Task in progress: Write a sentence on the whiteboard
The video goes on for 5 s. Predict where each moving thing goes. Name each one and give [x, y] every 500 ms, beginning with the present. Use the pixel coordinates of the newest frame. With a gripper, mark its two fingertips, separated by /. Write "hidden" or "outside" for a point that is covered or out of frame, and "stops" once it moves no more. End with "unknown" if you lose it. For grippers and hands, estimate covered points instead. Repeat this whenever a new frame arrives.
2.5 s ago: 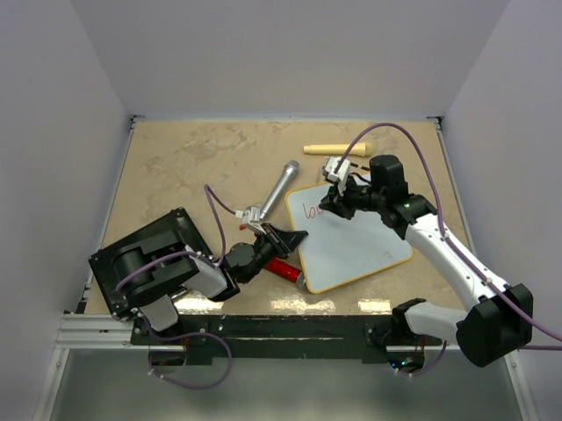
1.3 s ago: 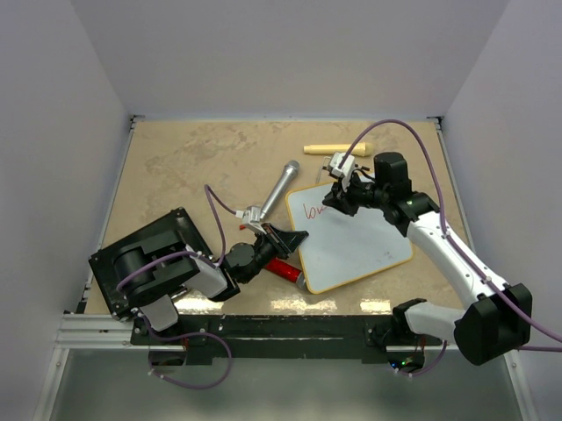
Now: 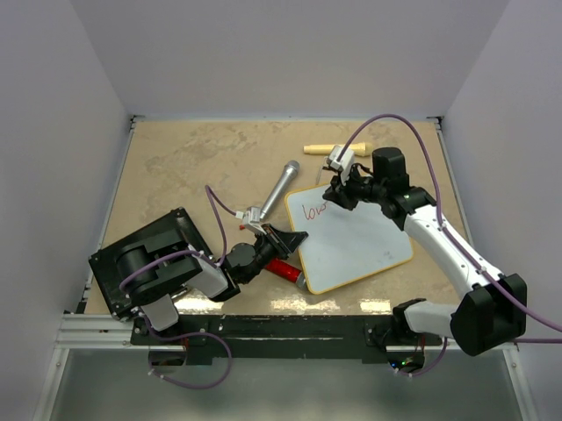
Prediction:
red marker pen: [330, 196] [329, 201] [334, 200] [342, 198] [347, 200] [350, 200] [354, 197] [353, 198] stops
robot's right gripper: [324, 195]/[325, 192] [323, 202]/[325, 199] [334, 199]/[335, 196] [335, 193]/[336, 190] [342, 200]/[343, 198] [345, 198]/[346, 195] [350, 194]/[351, 192] [349, 196]/[350, 194] [346, 195]/[348, 192] [346, 197]/[348, 195] [346, 201]/[348, 198]

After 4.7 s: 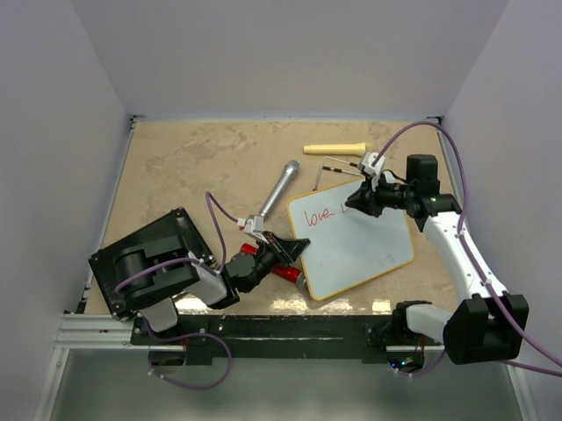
red marker pen: [352, 203] [353, 202] [354, 201] [354, 196] [356, 193] [357, 199] [368, 195] [370, 195] [369, 195] [367, 196] [365, 198]
robot's right gripper: [347, 202]/[348, 199] [347, 195]/[349, 193] [349, 197]/[350, 195] [349, 196]/[350, 194] [350, 190]/[352, 187] [352, 200]/[353, 197] [361, 194]/[363, 191] [364, 194]/[365, 192] [363, 194]/[364, 191] [362, 190]/[363, 188] [357, 193]/[359, 191]

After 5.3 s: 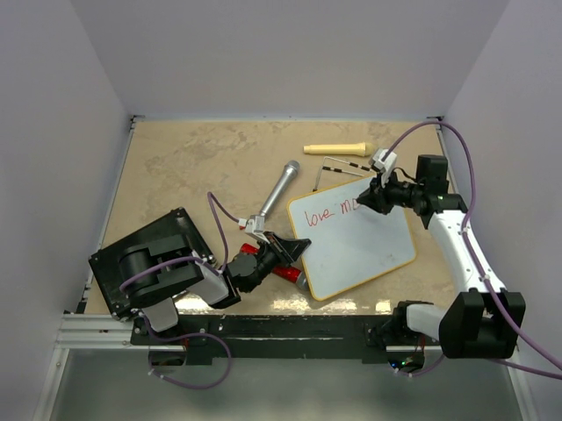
red marker pen: [364, 199] [366, 197] [368, 194] [368, 188] [368, 189] [368, 194] [369, 194] [369, 192] [369, 194] [370, 195] [378, 192]
robot's right gripper: [358, 199]/[360, 196] [361, 188]/[363, 186] [363, 195]/[364, 193] [364, 184]/[365, 181] [362, 185]/[364, 182] [362, 197]/[364, 195] [364, 189]/[366, 187] [364, 192]/[365, 189] [364, 194]/[365, 191] [366, 196]/[368, 194] [371, 188]/[372, 186]

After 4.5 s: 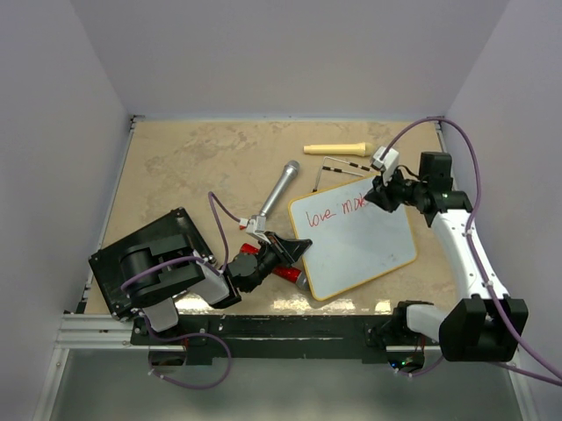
red marker pen: [371, 196] [379, 191] [383, 190] [381, 192] [378, 192] [379, 189] [378, 188] [380, 190] [382, 188] stops
robot's right gripper: [366, 196]/[368, 193] [373, 188]/[374, 185] [379, 187]/[381, 185] [375, 190]/[377, 188] [373, 190]/[375, 188] [376, 186]/[377, 184] [373, 184]/[375, 182] [372, 193]/[374, 191] [377, 186]/[379, 184] [380, 182]/[382, 180] [380, 182]/[382, 180]

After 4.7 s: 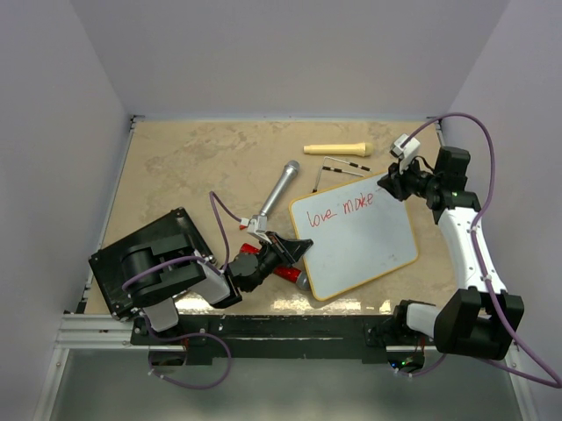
red marker pen: [384, 184] [384, 185] [382, 187] [382, 188] [382, 192] [389, 183] [381, 192] [376, 198] [375, 200] stops
robot's right gripper: [380, 181]/[382, 179] [380, 182]/[382, 180] [377, 183]/[379, 181] [378, 186]/[380, 184] [377, 191]/[379, 189] [384, 177]/[386, 175] [371, 193]/[373, 191] [370, 194]/[372, 191] [369, 197]/[371, 194] stops

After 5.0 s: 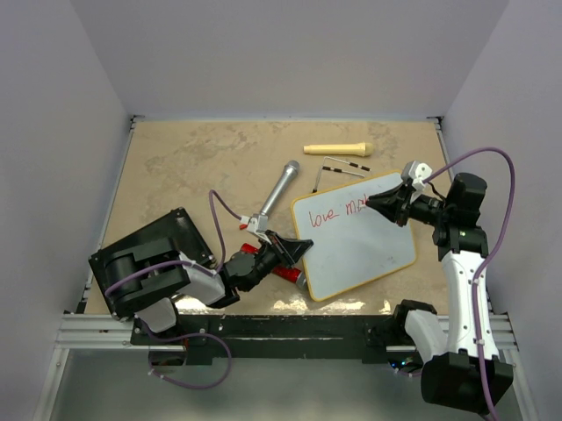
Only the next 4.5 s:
red marker pen: [374, 203] [376, 202] [405, 187] [411, 184] [409, 185] [407, 188] [406, 189] [403, 182] stops
robot's right gripper: [368, 200]/[369, 197] [370, 198]/[372, 196] [405, 177]/[408, 175] [407, 180]/[410, 178] [403, 183]/[405, 181] [403, 183]/[405, 181] [401, 186]/[403, 184] [399, 178]/[401, 176] [396, 188]/[398, 187] [401, 182]/[404, 180]

